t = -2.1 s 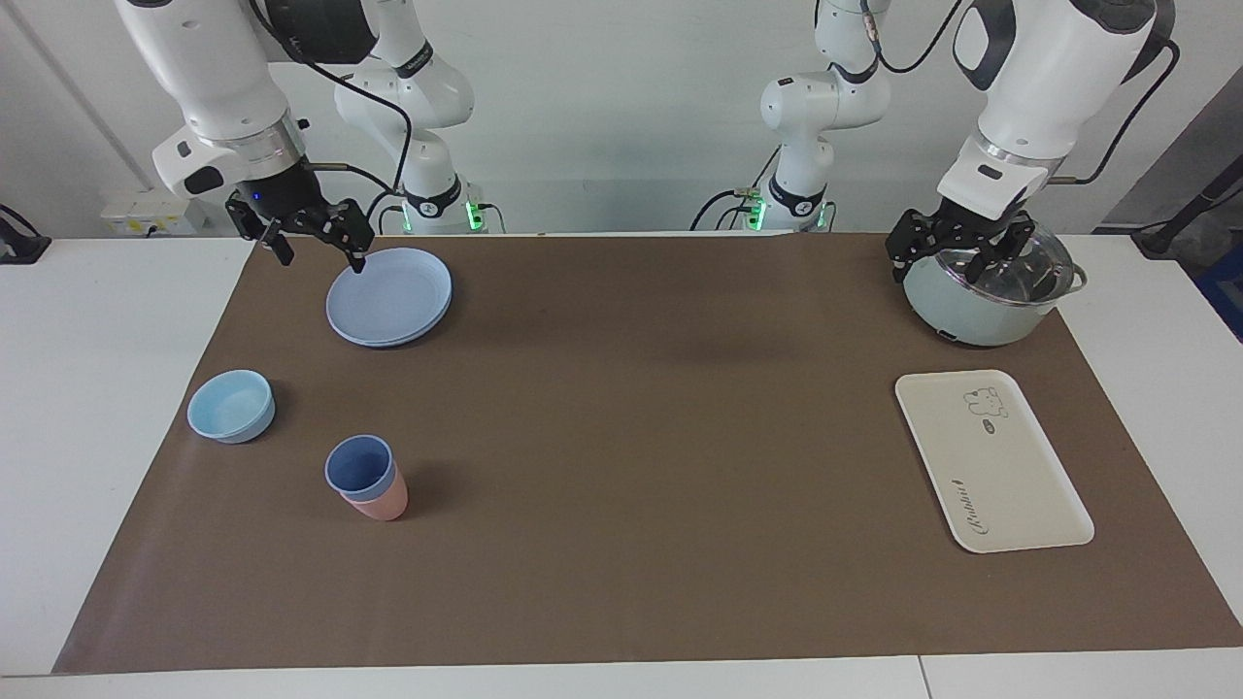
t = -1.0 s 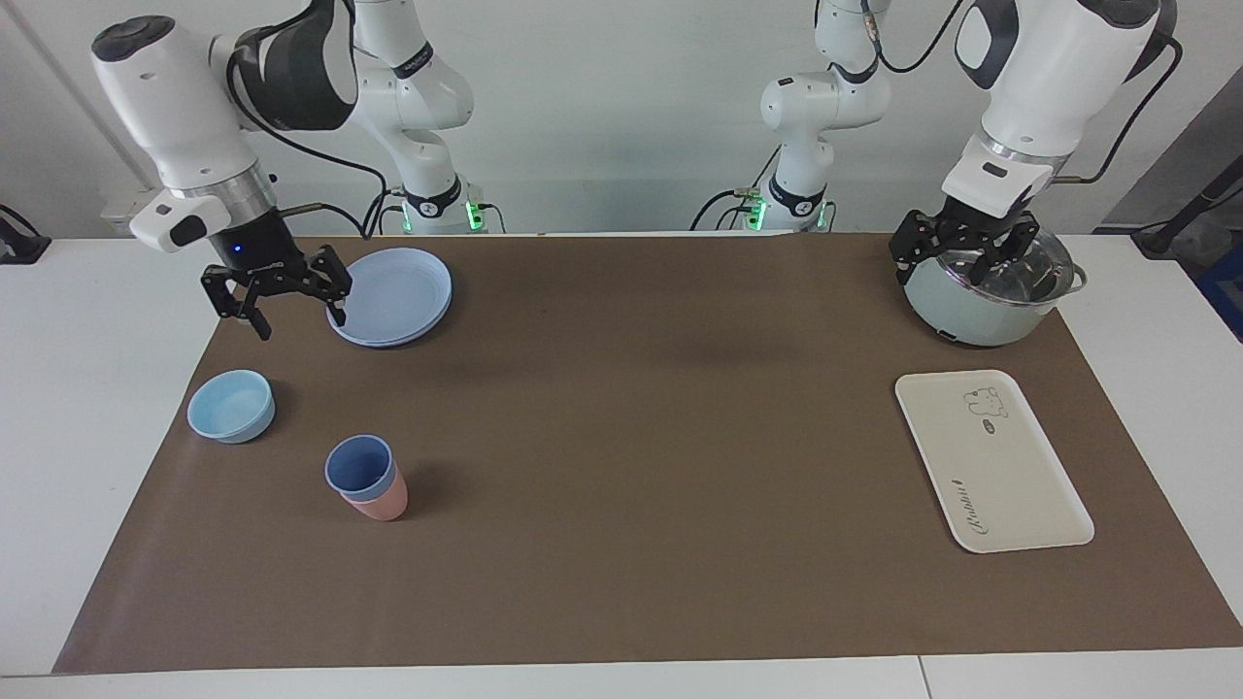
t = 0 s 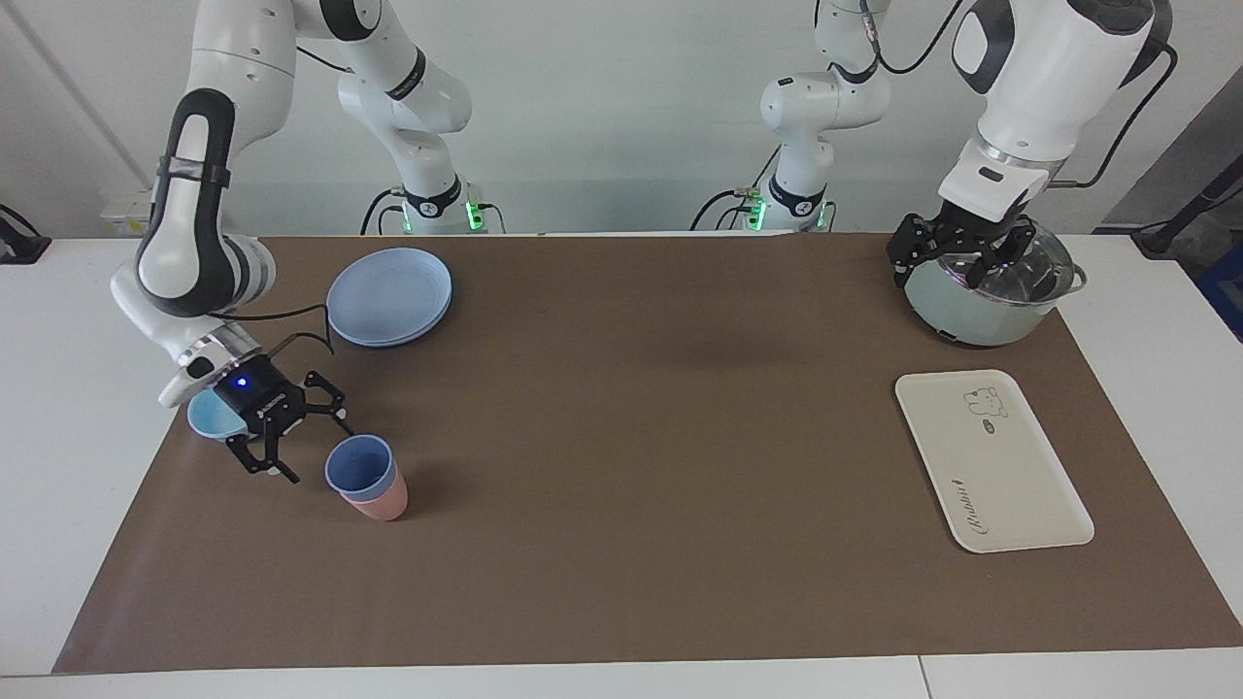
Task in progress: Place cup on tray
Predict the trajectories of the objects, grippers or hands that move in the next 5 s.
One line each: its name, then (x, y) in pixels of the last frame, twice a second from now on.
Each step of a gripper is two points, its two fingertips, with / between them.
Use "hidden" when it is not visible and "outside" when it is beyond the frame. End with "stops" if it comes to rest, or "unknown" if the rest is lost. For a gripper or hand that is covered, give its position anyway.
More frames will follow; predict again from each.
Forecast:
blue cup: (365, 474) (365, 474) (365, 474) (367, 475) (371, 477) (470, 433) (559, 403) (610, 382) stops
pink cup: (373, 485) (373, 485) (373, 485) (374, 487) (378, 491) (468, 452) (543, 424) (587, 406) stops
robot's left gripper: (902, 282)/(970, 283) (901, 283)/(968, 283) (900, 281)/(967, 282) (901, 284)/(967, 284) (900, 286)/(967, 287) (861, 291)/(917, 298) (725, 316)/(773, 328) (645, 352)/(688, 365) (628, 353)/(668, 367) (631, 374)/(664, 384) (629, 379)/(636, 381)
robot's right gripper: (300, 481)/(351, 437) (333, 496)/(380, 451) (346, 502)/(394, 457) (363, 506)/(404, 469) (360, 513)/(406, 477) (450, 470)/(494, 433) (527, 445)/(558, 408) (578, 421)/(605, 387) stops

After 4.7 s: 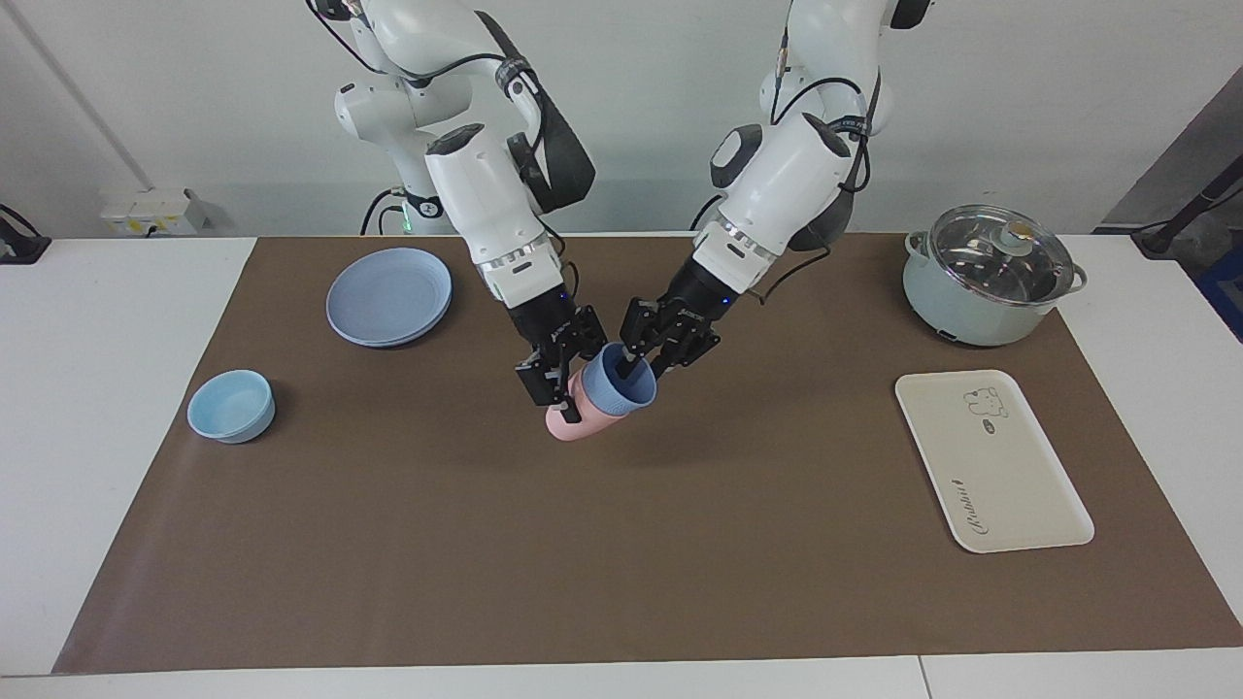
blue cup: (612, 382) (610, 382) (655, 384) (883, 423) (943, 430) (993, 436) (1013, 442) (1005, 446) stops
pink cup: (587, 406) (585, 408) (581, 400) (503, 433) (482, 441) (464, 447) (433, 448) (394, 443) (351, 449) (352, 464) (372, 462)
robot's left gripper: (621, 372)/(645, 380) (629, 379)/(637, 381) (680, 381)/(683, 382) (920, 415)/(922, 414) (1061, 409)/(1064, 408) (1058, 420)/(1062, 419) (1034, 443)/(1037, 442) (1031, 446)/(1046, 443) (1008, 422)/(1058, 424) (927, 370)/(991, 377) (945, 285)/(1019, 287)
robot's right gripper: (576, 422)/(603, 388) (573, 423)/(600, 389) (575, 423)/(602, 389) (482, 456)/(525, 423) (435, 470)/(487, 436) (435, 470)/(487, 436) (426, 473)/(478, 438) (368, 469)/(418, 430) (324, 476)/(371, 435) (339, 493)/(381, 454) (354, 490)/(395, 451)

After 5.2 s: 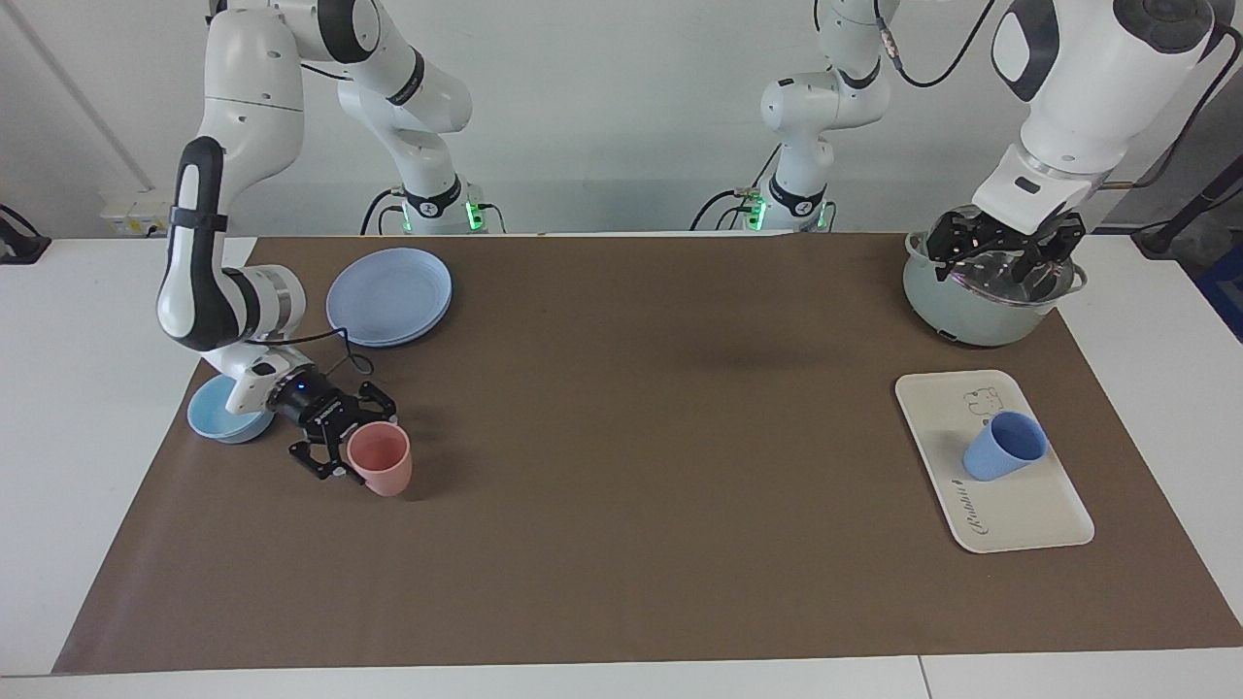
robot's left gripper: (944, 275)/(1015, 276) (944, 284)/(1015, 281) (941, 286)/(1012, 284) (924, 281)/(992, 281) (924, 261)/(994, 261) (926, 278)/(996, 278) (919, 291)/(988, 293) (922, 294)/(990, 295) (944, 292)/(1010, 290) stops
robot's right gripper: (368, 482)/(406, 444) (376, 470)/(413, 434) (368, 471)/(413, 427) (366, 466)/(411, 422) (314, 427)/(373, 381) (345, 414)/(408, 373) (325, 413)/(390, 377) (280, 370)/(348, 340) (277, 318)/(352, 311) (280, 249)/(351, 255) (267, 261)/(337, 268)

